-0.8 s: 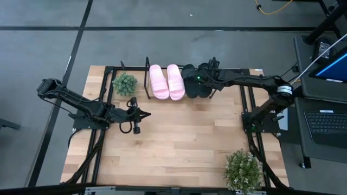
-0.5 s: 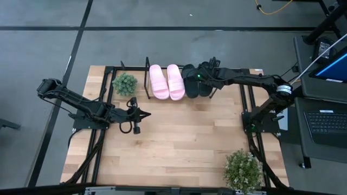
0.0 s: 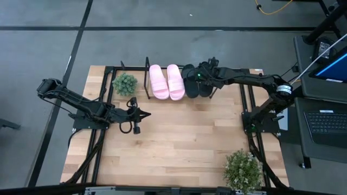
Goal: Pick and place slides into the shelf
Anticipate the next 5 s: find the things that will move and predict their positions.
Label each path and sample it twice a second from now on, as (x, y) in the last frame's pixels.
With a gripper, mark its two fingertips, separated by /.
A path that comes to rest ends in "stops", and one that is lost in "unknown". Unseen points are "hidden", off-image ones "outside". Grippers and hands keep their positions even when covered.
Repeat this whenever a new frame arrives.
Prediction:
robot's left gripper: (151, 114)/(151, 114) (151, 114)/(151, 114) (151, 114)/(151, 114) (151, 114)/(151, 114) (152, 113)/(152, 113) (150, 106)/(150, 106) (137, 103)/(137, 103) (134, 104)/(134, 104) (137, 110)/(137, 110) stops
robot's right gripper: (207, 73)/(207, 73) (206, 74)/(206, 73) (206, 75)/(206, 73) (203, 78)/(203, 76) (197, 73)/(197, 72) (193, 74)/(193, 74) (196, 98)/(196, 98) (199, 117)/(199, 117) (202, 122)/(202, 122) stops

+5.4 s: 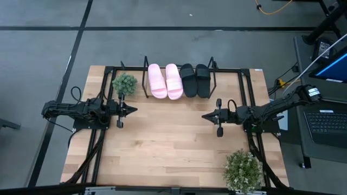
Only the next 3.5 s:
robot's right gripper: (202, 117)/(202, 116) (212, 117)/(212, 116) (217, 111)/(217, 111) stops

